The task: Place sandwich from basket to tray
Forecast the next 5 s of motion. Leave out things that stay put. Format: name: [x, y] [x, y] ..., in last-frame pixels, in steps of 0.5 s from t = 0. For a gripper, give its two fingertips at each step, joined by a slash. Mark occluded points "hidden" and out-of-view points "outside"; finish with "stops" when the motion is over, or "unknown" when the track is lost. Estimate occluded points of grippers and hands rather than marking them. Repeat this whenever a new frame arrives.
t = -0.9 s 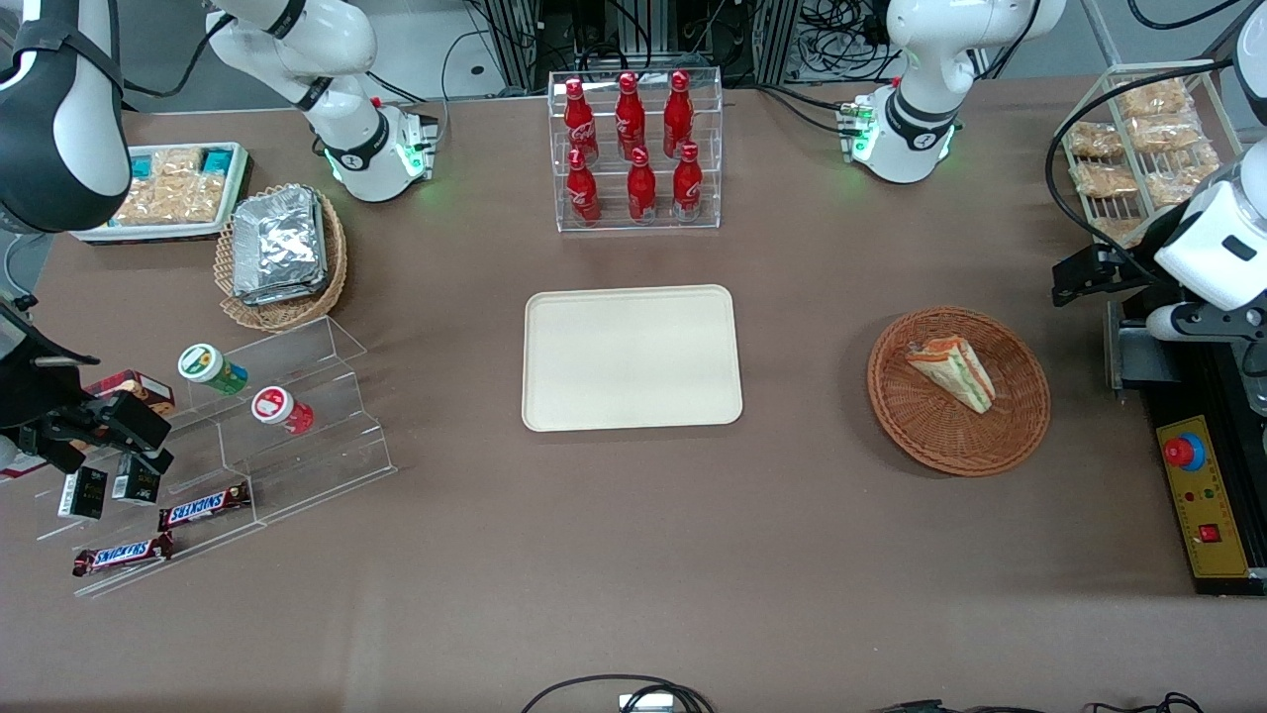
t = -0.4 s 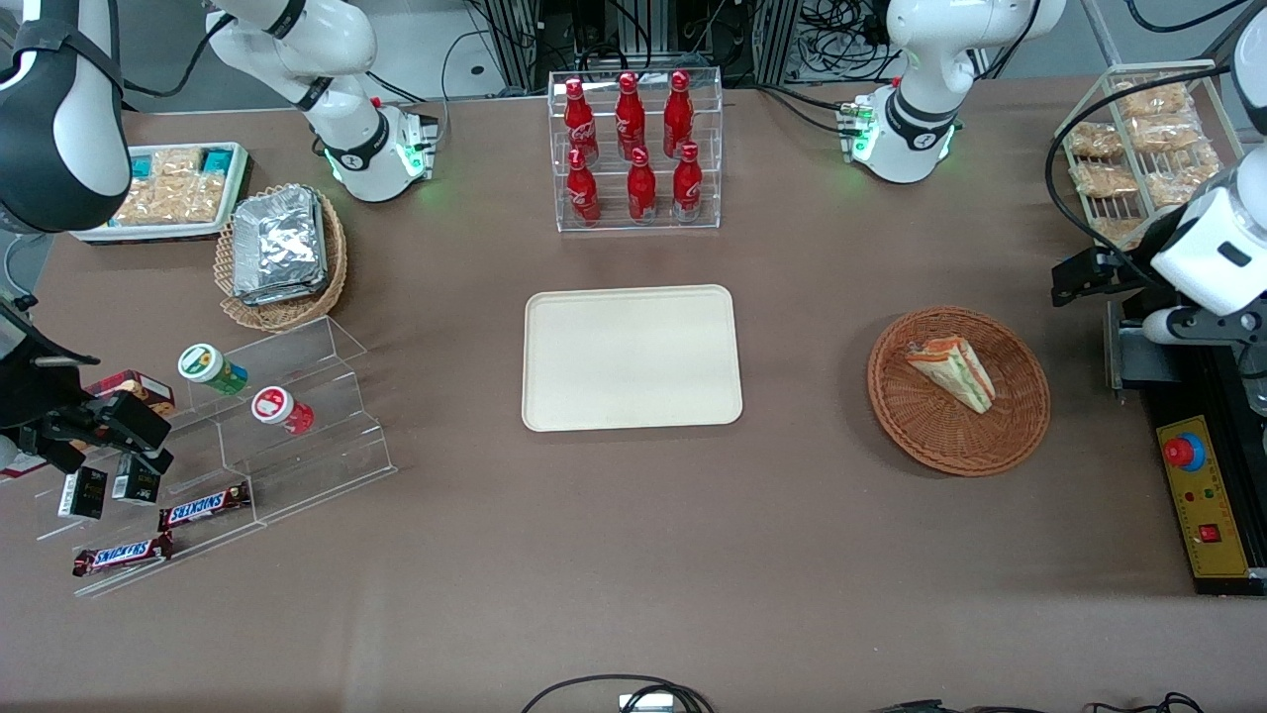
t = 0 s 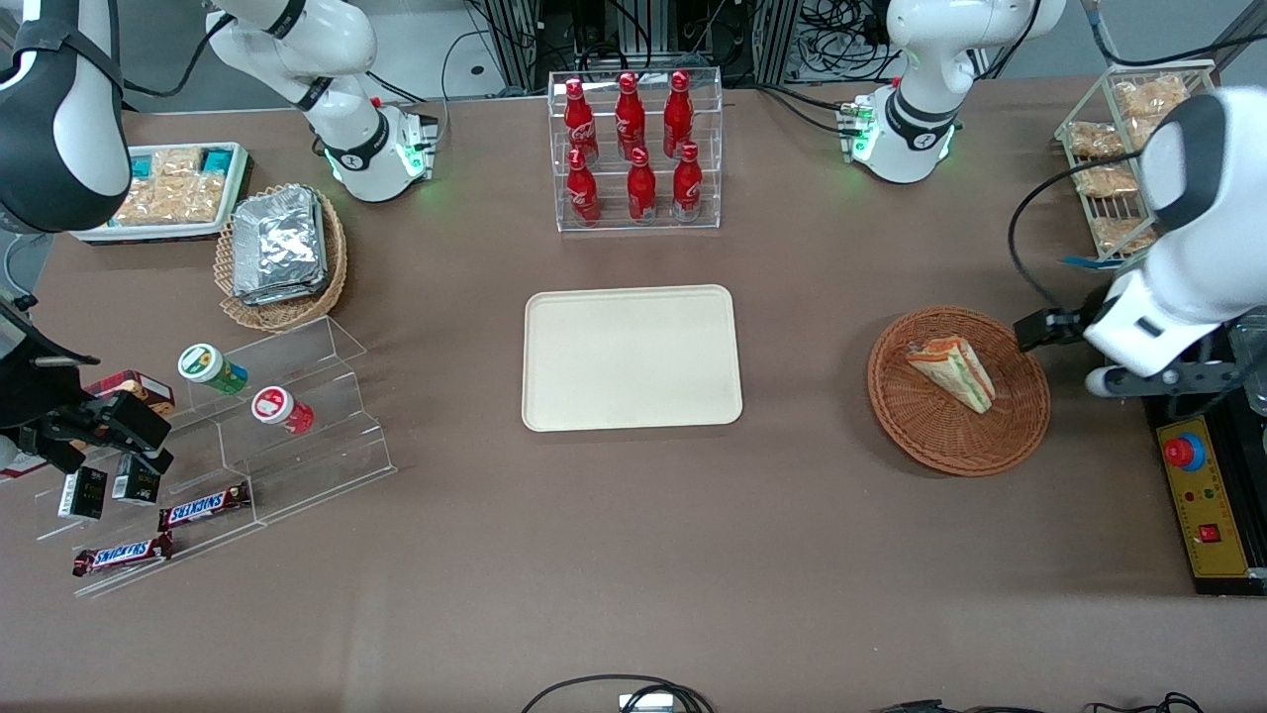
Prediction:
wrapped triangular sandwich: [954, 372] [954, 372] [954, 372] [954, 372] [954, 372] [955, 373] [967, 376] [1002, 375] [973, 374] [878, 360] [785, 339]
gripper: [1025, 345]/[1099, 341] [983, 366]/[1043, 348] [957, 375]/[1004, 348] [939, 374]/[979, 346] [929, 376]/[967, 349] [940, 374]/[960, 358] [951, 373]/[960, 366] [991, 363]/[1002, 357] [972, 360]/[985, 356] [866, 341]/[880, 341] [781, 309]/[795, 312]

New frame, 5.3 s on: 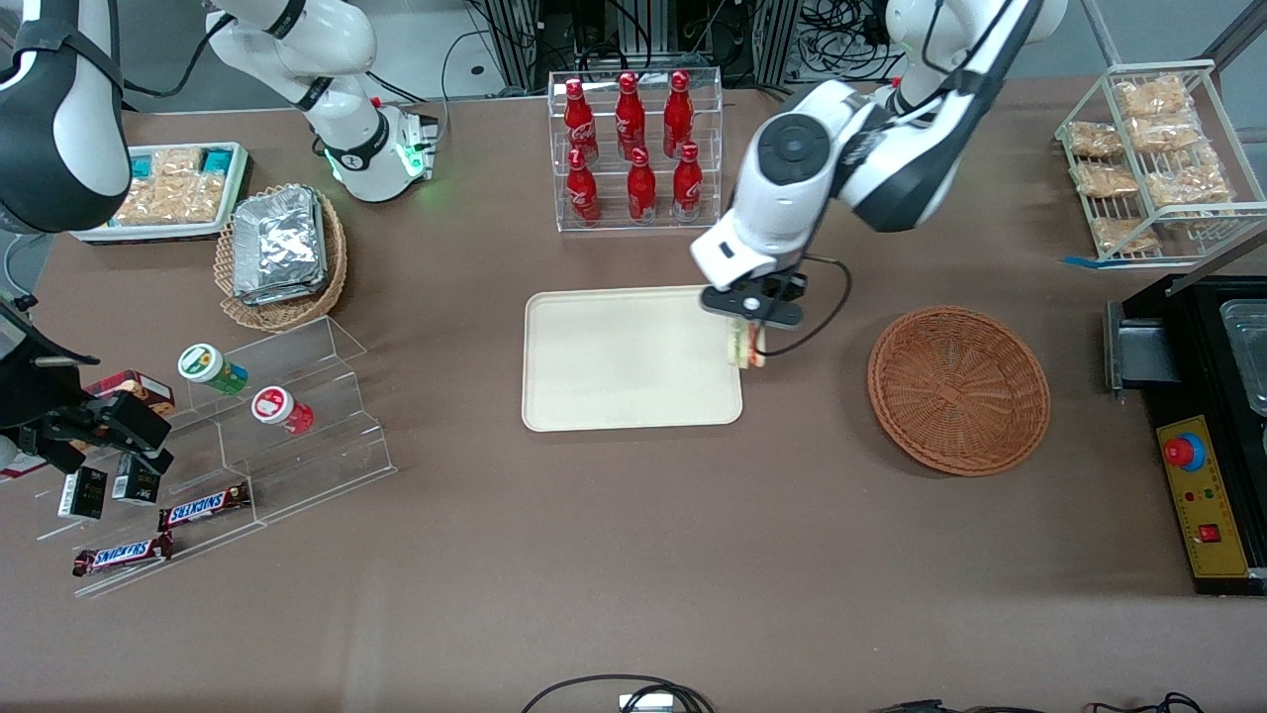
wrapped triangular sandwich: [744, 329] [712, 329] [701, 336] stops
gripper: [742, 302]/[754, 305] [695, 309]/[707, 311] [692, 328]/[702, 329] [684, 325]/[698, 327] [664, 336]/[713, 340] [718, 384]/[777, 373] [803, 416]/[864, 390] [868, 412]/[933, 385] [991, 365]/[1069, 351] [1061, 315]/[1146, 318] [1062, 290]/[1149, 297]

